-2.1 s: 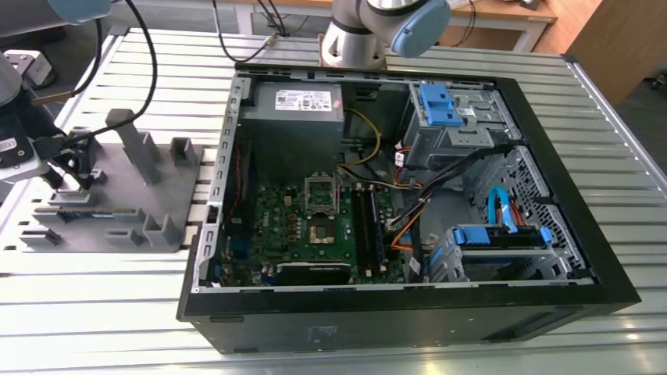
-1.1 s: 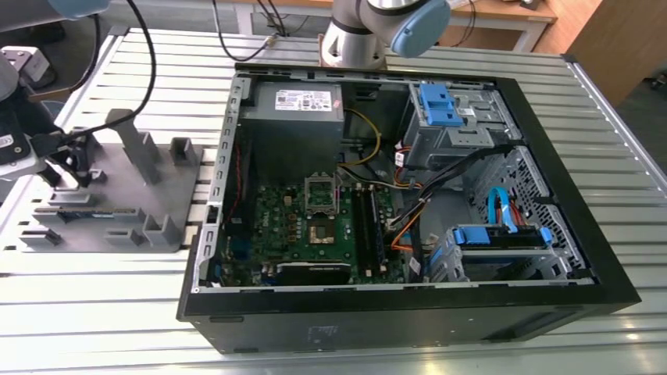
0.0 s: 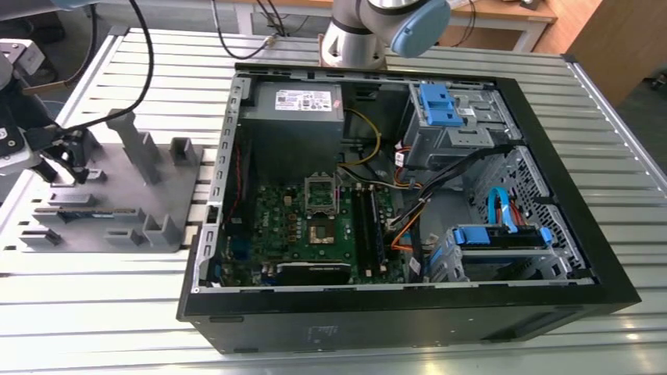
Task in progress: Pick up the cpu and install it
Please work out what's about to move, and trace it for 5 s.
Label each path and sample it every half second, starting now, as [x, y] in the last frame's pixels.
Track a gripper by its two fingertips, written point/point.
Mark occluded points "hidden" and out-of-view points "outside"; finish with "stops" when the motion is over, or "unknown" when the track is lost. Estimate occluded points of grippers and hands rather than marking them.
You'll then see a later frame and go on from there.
square silver CPU chip: [65, 178] [62, 175] [60, 173] [60, 172] [60, 172] [59, 171] [57, 169] [56, 167] [54, 165] stops
gripper: [86, 205]/[60, 206] [84, 203]/[58, 204] [83, 201]/[56, 202] [83, 200]/[56, 201] [83, 201]/[56, 201] [82, 199]/[55, 200] [79, 196]/[52, 197] [78, 195]/[51, 196] [78, 195]/[51, 196] [77, 194]/[50, 195] [75, 191]/[47, 192]

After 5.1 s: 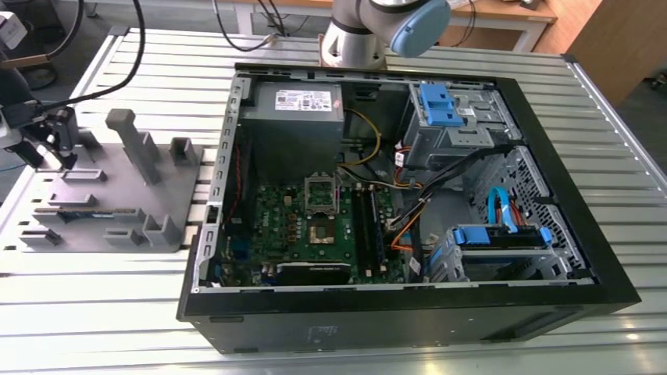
square silver CPU chip: [50, 161] [45, 155] [40, 150] [34, 144] [31, 140] [31, 140] [30, 140] [27, 136] [23, 132] [19, 128] [15, 124]
gripper: [74, 190]/[46, 191] [69, 184]/[41, 185] [64, 178]/[35, 179] [59, 172]/[30, 173] [57, 169]/[27, 170] [57, 169]/[27, 170] [56, 169]/[27, 170] [54, 166]/[24, 167] [51, 162]/[20, 163] [47, 158]/[16, 159] [44, 154]/[13, 155]

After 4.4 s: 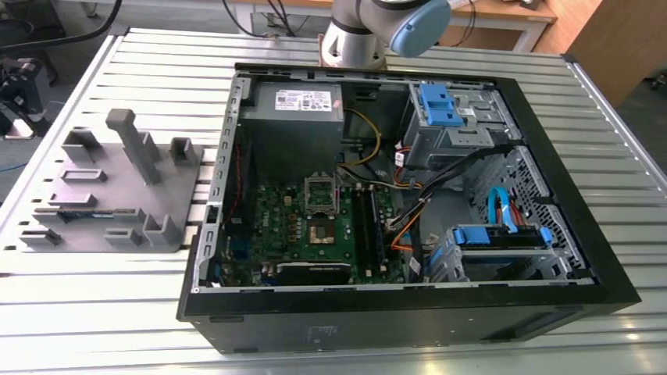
square silver CPU chip: [20, 129] [16, 125] [12, 121] [8, 116] [5, 112] hidden hidden hidden hidden hidden hidden
gripper: [48, 159]/[17, 160] [45, 155]/[14, 156] [41, 151]/[10, 152] [37, 146]/[5, 147] [34, 141]/[1, 142] [29, 135]/outside [24, 129]/outside [19, 123]/outside stops

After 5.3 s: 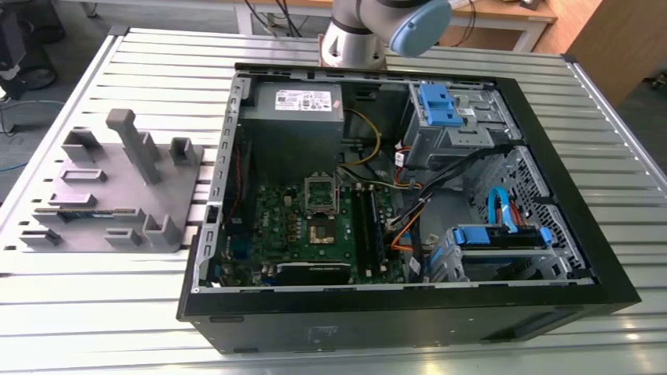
square silver CPU chip: [0, 93] [4, 91] [10, 91] [12, 91] [14, 91] [19, 91] [25, 92] [31, 92] [38, 92] [45, 93] [52, 93]
gripper: [22, 121]/outside [31, 121]/outside [40, 121]/[5, 122] [42, 121]/[8, 122] [44, 121]/[9, 122] [47, 121]/[13, 122] [53, 121]/[19, 121] [60, 120]/[26, 121] [66, 120]/[32, 121] [71, 120]/[37, 121] [78, 120]/[44, 121]

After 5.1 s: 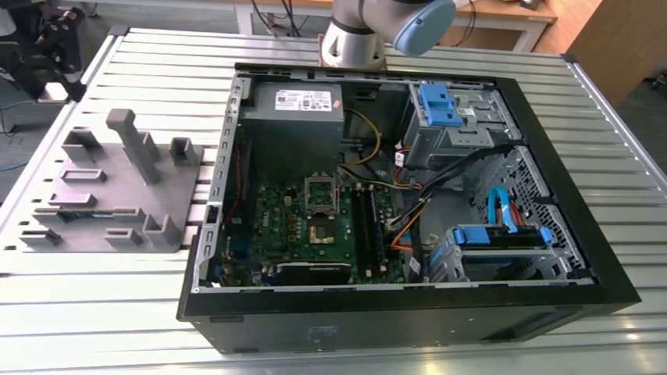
square silver CPU chip: [53, 93] [63, 93] [73, 94] [83, 94] [94, 94] [106, 95] [119, 95] [133, 95] [147, 96] [162, 96] [176, 97]
gripper: [80, 120]/[46, 121] [88, 120]/[54, 121] [98, 120]/[64, 120] [108, 119]/[74, 120] [117, 119]/[84, 120] [128, 119]/[95, 120] [140, 119]/[107, 119] [153, 118]/[121, 119] [167, 118]/[135, 119] [181, 118]/[149, 118] [195, 117]/[163, 118]

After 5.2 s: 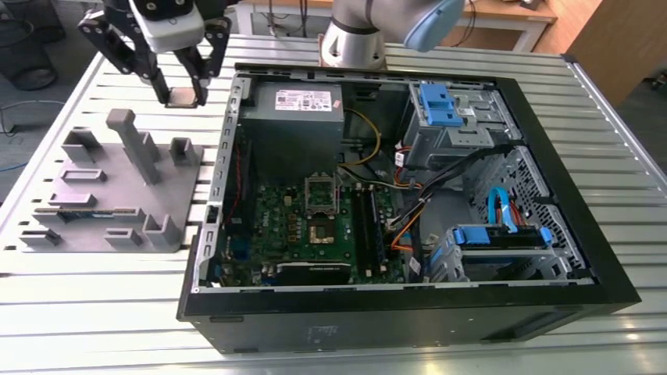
square silver CPU chip: [181, 97] [196, 97] [210, 98] [224, 98] [236, 98] [248, 99] [259, 100] [270, 100] [271, 100] [275, 100] [281, 100]
gripper: [200, 117]/[168, 118] [214, 117]/[182, 118] [228, 117]/[197, 117] [242, 116]/[211, 117] [254, 116]/[223, 117] [265, 116]/[234, 117] [276, 116]/[245, 116] [286, 115]/[255, 116] [288, 115]/[257, 116] [291, 115]/[260, 116] [298, 115]/[267, 116]

